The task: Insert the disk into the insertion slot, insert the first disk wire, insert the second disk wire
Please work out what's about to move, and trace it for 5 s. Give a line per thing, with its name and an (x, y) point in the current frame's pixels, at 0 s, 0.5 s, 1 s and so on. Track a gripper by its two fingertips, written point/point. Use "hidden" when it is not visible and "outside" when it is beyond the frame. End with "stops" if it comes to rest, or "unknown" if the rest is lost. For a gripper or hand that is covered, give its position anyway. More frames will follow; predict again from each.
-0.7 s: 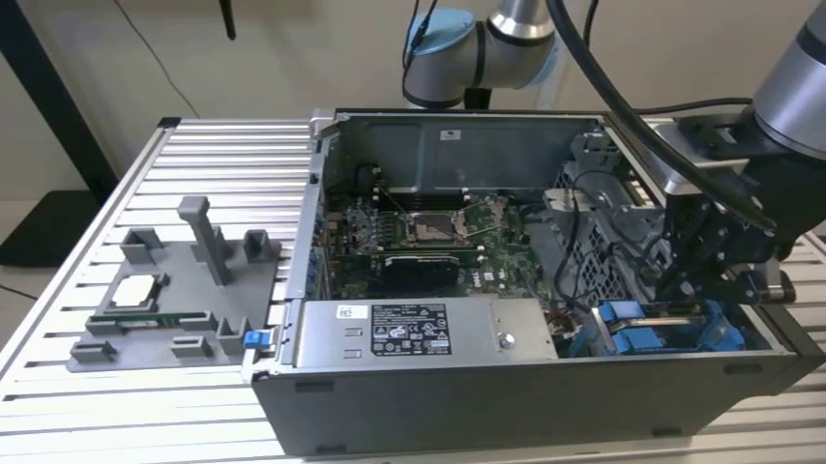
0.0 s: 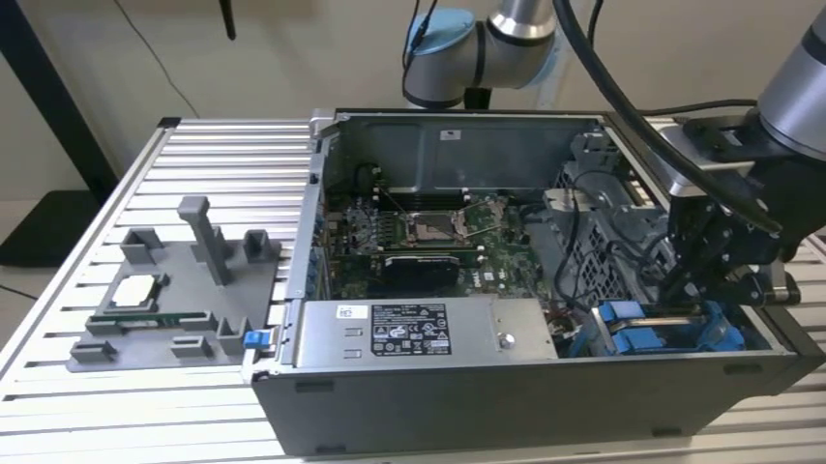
gripper: (672, 292)/(672, 292) (672, 292)/(672, 292) (672, 293)/(672, 293) (672, 294)/(672, 294) (671, 293)/(671, 293) (670, 293)/(670, 293) (670, 294)/(670, 294) (671, 294)/(671, 294) (669, 296)/(669, 296) (662, 280)/(678, 313) (655, 256)/(694, 332)

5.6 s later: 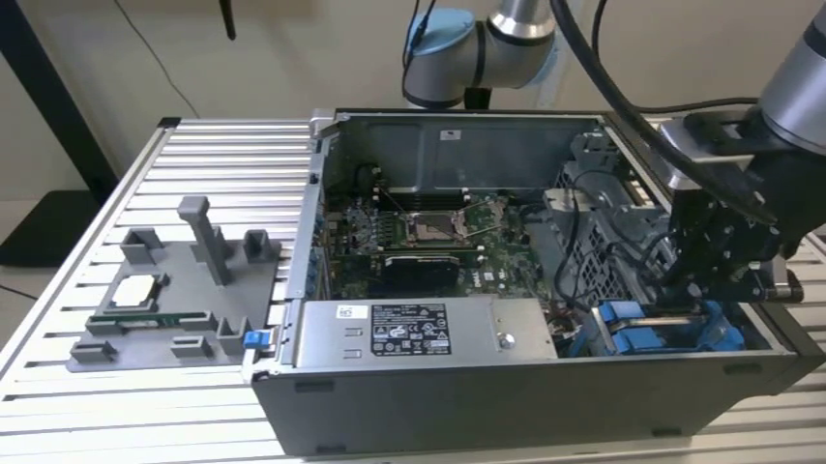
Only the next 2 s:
gripper: (662, 246)/(702, 323) (668, 237)/(710, 314) (674, 228)/(718, 306) (679, 220)/(724, 298) (679, 220)/(724, 298)

